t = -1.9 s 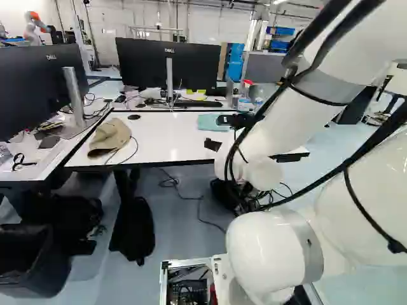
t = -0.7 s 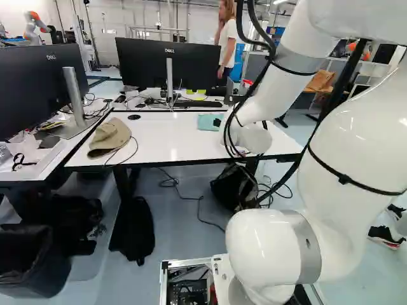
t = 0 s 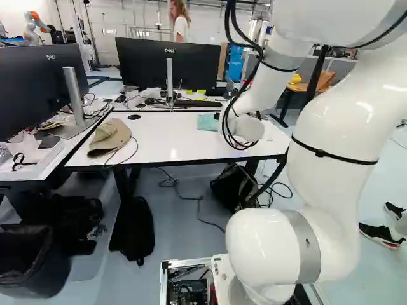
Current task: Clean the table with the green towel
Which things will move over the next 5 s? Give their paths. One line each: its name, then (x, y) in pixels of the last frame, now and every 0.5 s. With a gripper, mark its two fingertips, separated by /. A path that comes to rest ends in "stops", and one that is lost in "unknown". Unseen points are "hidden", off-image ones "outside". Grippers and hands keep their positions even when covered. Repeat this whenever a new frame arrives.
green towel: (214, 122) (214, 122) (214, 122) (214, 122) (214, 122) (214, 122) (214, 121) (218, 119) (225, 116) (231, 115) (235, 115)
robot's right gripper: (219, 115)/(242, 117) (217, 112)/(239, 113) (214, 114)/(235, 116) (210, 118)/(230, 119) (205, 121)/(224, 121) (207, 122)/(221, 122) (213, 122)/(215, 122) (216, 117)/(218, 117) (223, 111)/(226, 111) (230, 109)/(232, 109) (235, 110)/(237, 110)

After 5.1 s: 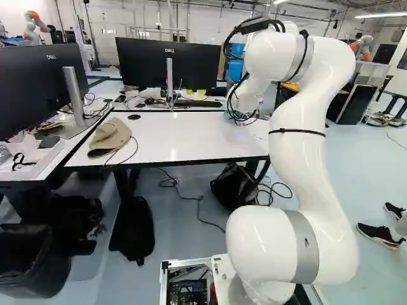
green towel: (236, 115) (233, 117) (233, 119) (233, 119) (235, 118) (231, 116) (225, 115) (224, 116) (226, 117) (232, 116) (234, 114)
robot's right gripper: (235, 110)/(237, 110) (234, 114)/(237, 115) (234, 118)/(236, 119) (234, 121)/(237, 121) (235, 119)/(237, 119) (230, 116)/(232, 116) (223, 115)/(226, 115) (222, 117)/(224, 117) (228, 118)/(230, 118) (233, 117)/(236, 118) (235, 115)/(237, 115)

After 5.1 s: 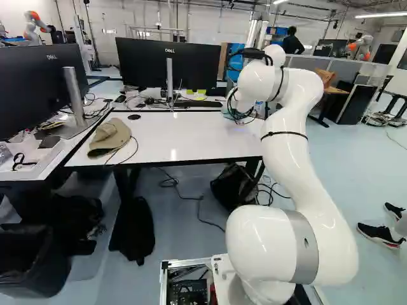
green towel: (234, 114) (231, 116) (229, 117) (228, 119) (229, 120) (230, 120) (231, 119) (232, 117) (231, 114) (228, 110) (227, 107)
robot's right gripper: (235, 114)/(237, 115) (230, 115)/(232, 115) (228, 117)/(230, 118) (229, 120)/(232, 121) (230, 119)/(233, 119) (232, 117)/(235, 117) (236, 120)/(239, 120) (236, 118)/(239, 118) (234, 110)/(237, 111) (231, 107)/(233, 108) (228, 105)/(230, 105)

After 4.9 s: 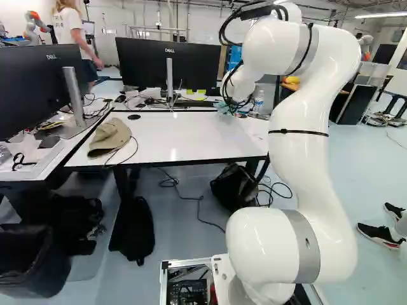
green towel: (226, 107) (228, 105) (229, 105) (229, 110) (228, 114) stops
robot's right gripper: (228, 105)/(231, 105) (229, 103)/(231, 103) (231, 103)/(233, 103) (230, 108)/(233, 108) (229, 113)/(232, 113) (229, 115)/(231, 115) (228, 113)/(230, 113) (228, 115)/(230, 115) (229, 118)/(231, 118) (232, 118)/(235, 118) (229, 115)/(232, 115)

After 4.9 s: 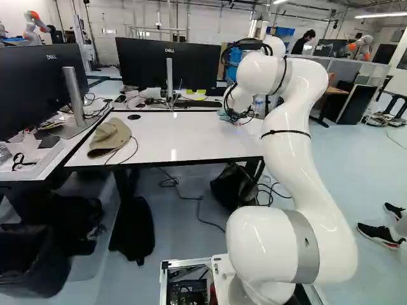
green towel: (230, 116) (225, 115) (223, 117) (225, 119) (227, 119) (229, 120) (232, 121) (234, 121) (238, 119) (247, 120) (257, 123)
robot's right gripper: (230, 115)/(233, 116) (225, 115)/(227, 115) (224, 117)/(226, 117) (228, 119)/(230, 119) (229, 116)/(231, 116) (232, 116)/(234, 116) (236, 119)/(239, 120) (236, 119)/(239, 119) (242, 116)/(245, 116) (252, 118)/(255, 119) (262, 121)/(265, 122)

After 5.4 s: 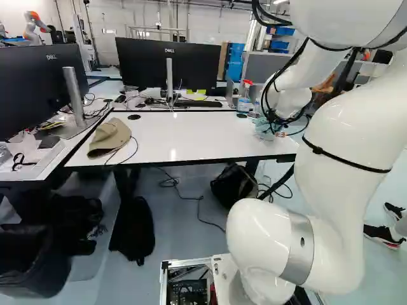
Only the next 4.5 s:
green towel: (265, 125) (266, 127) (265, 132) (265, 133) (265, 135) (266, 134) (267, 133) (261, 131) (256, 132) (256, 134)
robot's right gripper: (270, 123)/(273, 124) (270, 124)/(274, 125) (268, 130)/(271, 130) (267, 135)/(270, 136) (266, 137)/(269, 137) (269, 138)/(272, 138) (268, 134)/(271, 135) (260, 132)/(262, 132) (255, 133)/(258, 133) (260, 136)/(263, 137)

